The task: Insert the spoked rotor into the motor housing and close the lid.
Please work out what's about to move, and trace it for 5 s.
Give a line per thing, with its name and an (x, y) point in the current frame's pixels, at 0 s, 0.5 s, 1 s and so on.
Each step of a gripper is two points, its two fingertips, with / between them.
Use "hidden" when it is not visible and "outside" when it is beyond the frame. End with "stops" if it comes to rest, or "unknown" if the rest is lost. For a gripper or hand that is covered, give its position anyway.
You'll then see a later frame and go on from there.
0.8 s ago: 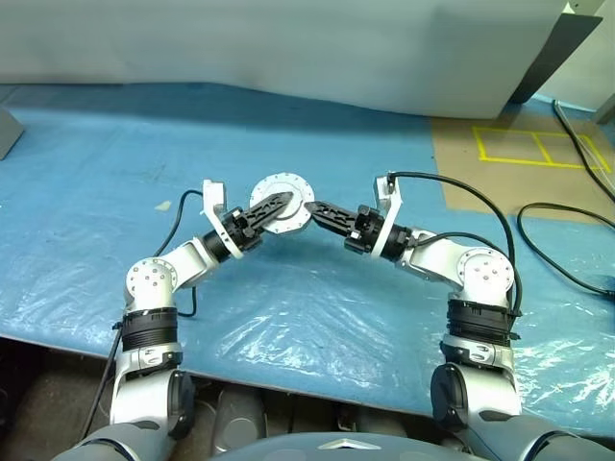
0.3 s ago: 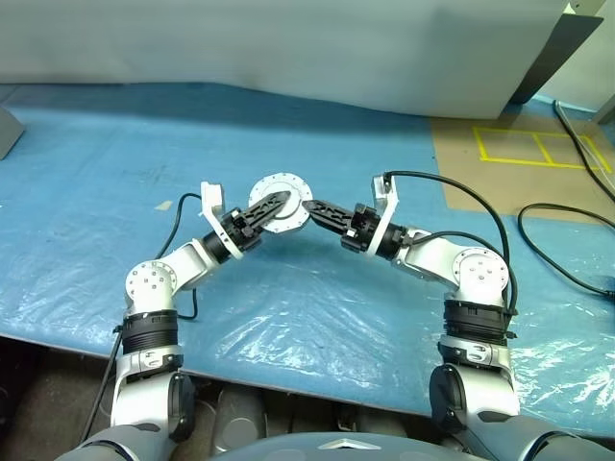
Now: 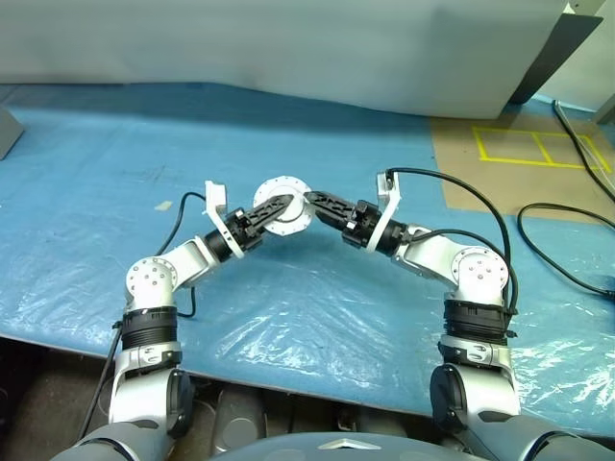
round silver motor housing with lid: (283, 206) (217, 182) (192, 194) (182, 200) (187, 198) (182, 200) stops
left gripper: (293, 197)/(287, 209) (225, 170)/(222, 185) (199, 182)/(196, 194) (143, 194)/(141, 202) (208, 156)/(201, 166) (295, 230)/(281, 207) (318, 229)/(298, 197) (317, 223)/(297, 192) (314, 219)/(294, 190) (298, 209)/(274, 185) (228, 195)/(192, 187)
right gripper: (304, 194)/(314, 211) (302, 195)/(310, 210) (299, 197)/(308, 210) (297, 197)/(307, 210) (314, 195)/(324, 201) (328, 200)/(352, 195) (333, 200)/(361, 191) (332, 201)/(361, 191) (330, 201)/(360, 190) (337, 199)/(369, 189) (372, 211)/(413, 203)

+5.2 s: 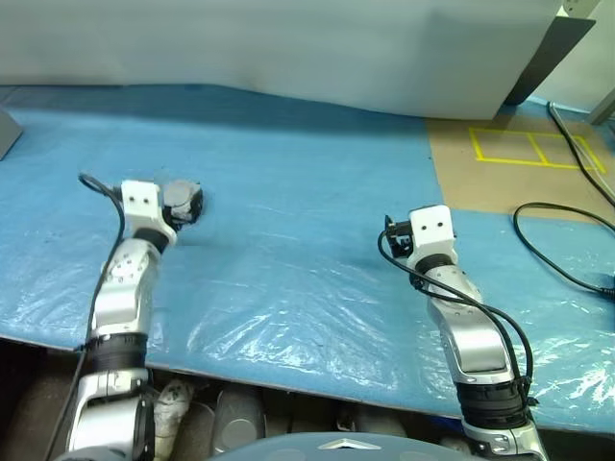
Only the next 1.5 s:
left gripper: (200, 190)/(160, 188) (236, 200)/(181, 199) (244, 197)/(186, 195) (242, 189)/(184, 188)
right gripper: (386, 215)/(430, 208) (406, 211)/(451, 205) (403, 207)/(448, 201) (391, 203)/(434, 197)

